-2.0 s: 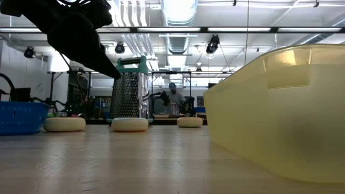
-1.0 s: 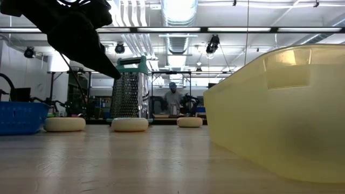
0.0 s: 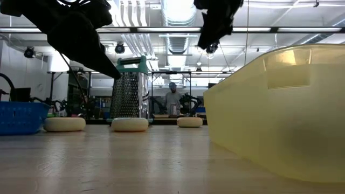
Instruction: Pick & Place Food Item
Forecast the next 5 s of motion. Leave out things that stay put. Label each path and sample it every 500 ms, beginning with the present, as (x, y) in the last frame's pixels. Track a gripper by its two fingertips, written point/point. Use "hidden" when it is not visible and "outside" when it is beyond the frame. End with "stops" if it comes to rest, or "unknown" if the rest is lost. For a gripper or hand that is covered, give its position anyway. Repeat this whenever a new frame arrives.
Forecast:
orange-topped toy donut: (190, 122) (190, 122) (190, 122) (190, 122) (190, 122) (190, 122) (190, 122) (190, 122) (189, 117) (186, 92) (183, 66)
robot's right gripper: (199, 45)/(202, 48) (191, 69)/(193, 69) (186, 73)/(190, 76) (180, 86)/(185, 89) (179, 105)/(184, 106) (184, 123)/(190, 123) (186, 124)/(190, 124) (188, 124)/(189, 124) (186, 118)/(187, 118) (182, 89)/(183, 89) (179, 63)/(180, 63)

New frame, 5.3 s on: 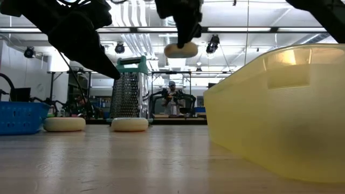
orange-topped toy donut: (181, 50) (187, 28) (190, 15) (192, 19) (195, 28) (196, 34) (194, 36) (192, 35) (191, 35) stops
robot's left gripper: (120, 77)/(119, 74) (120, 77)/(119, 74) (128, 67)/(128, 64) (135, 56)/(137, 41) (154, 16)/outside (163, 30)/outside (168, 52)/(170, 28) (176, 50)/(175, 24) (177, 47)/(174, 19) (177, 39)/(174, 23) (176, 35)/(175, 27)
robot's right gripper: (181, 50)/(181, 51) (188, 26)/(188, 28) (194, 11)/(194, 13) (192, 17)/(192, 18) (202, 35)/(202, 36) (199, 38)/(198, 38) (198, 38)/(197, 38) (195, 37)/(194, 37) stops

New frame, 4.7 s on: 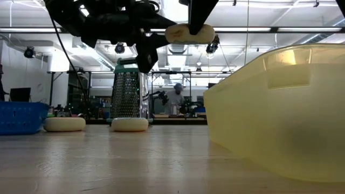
orange-topped toy donut: (190, 34) (189, 34) (188, 33) (187, 37) (186, 40) (186, 42) (187, 42) (187, 42) (186, 42) stops
robot's left gripper: (176, 37)/(175, 25) (176, 35)/(175, 27) (176, 36)/(175, 28) (176, 36)/(175, 28) (176, 36)/(175, 28) (176, 35)/(175, 29) (176, 36)/(175, 30) (176, 40)/(176, 35) (175, 39)/(175, 33) stops
robot's right gripper: (193, 36)/(192, 36) (192, 36)/(192, 36) (189, 35)/(189, 36) (182, 36)/(182, 36) (187, 43)/(185, 46) (186, 42)/(185, 46) (185, 32)/(185, 37) (201, 16)/(198, 25) outside/(197, 9) outside/(204, 1) (228, 10)/(225, 16)

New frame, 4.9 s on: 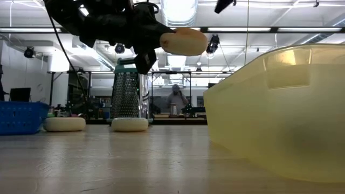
orange-topped toy donut: (184, 41) (182, 45) (168, 59) (128, 68) (80, 69) (43, 69) (19, 73) (16, 86) (11, 100) (9, 104) (6, 109)
robot's left gripper: (174, 38)/(173, 33) (172, 42)/(172, 36) (165, 52)/(165, 47) (120, 68)/(121, 65) (76, 70)/(78, 67) (37, 52)/(40, 51) (26, 66)/(28, 65) (25, 79)/(27, 79) (21, 91)/(23, 91) (22, 101)/(24, 102) (23, 104)/(25, 104)
robot's right gripper: (220, 6)/(216, 12) (242, 16)/(238, 23) (250, 33)/(246, 39) (251, 43)/(246, 47) (250, 42)/(245, 46) (250, 42)/(245, 46) (251, 44)/(246, 48) stops

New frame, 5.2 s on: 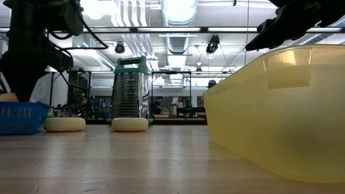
robot's left gripper: (23, 104)/(25, 104) (22, 104)/(24, 104) (20, 104)/(26, 104) (20, 104)/(28, 104) (22, 95)/(30, 94) (66, 72)/(73, 68) (82, 82)/(89, 80) (80, 102)/(88, 105) (73, 108)/(86, 111) (68, 122)/(82, 124) (66, 124)/(80, 126)

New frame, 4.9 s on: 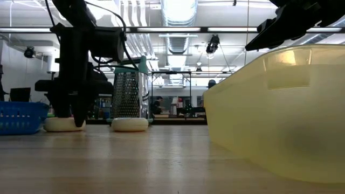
beige toy donut: (64, 124) (64, 124) (65, 124) (71, 116) (73, 97) (60, 72) (42, 62) (32, 63) (25, 81) (17, 99) (13, 110)
robot's left gripper: (66, 124)/(80, 126) (68, 125)/(79, 126) (71, 125)/(76, 126) (74, 122)/(79, 123) (82, 97)/(86, 97) (65, 72)/(68, 72) (46, 62)/(49, 61) (36, 65)/(38, 65) (26, 89)/(29, 90) (17, 108)/(19, 108) (15, 111)/(17, 111)

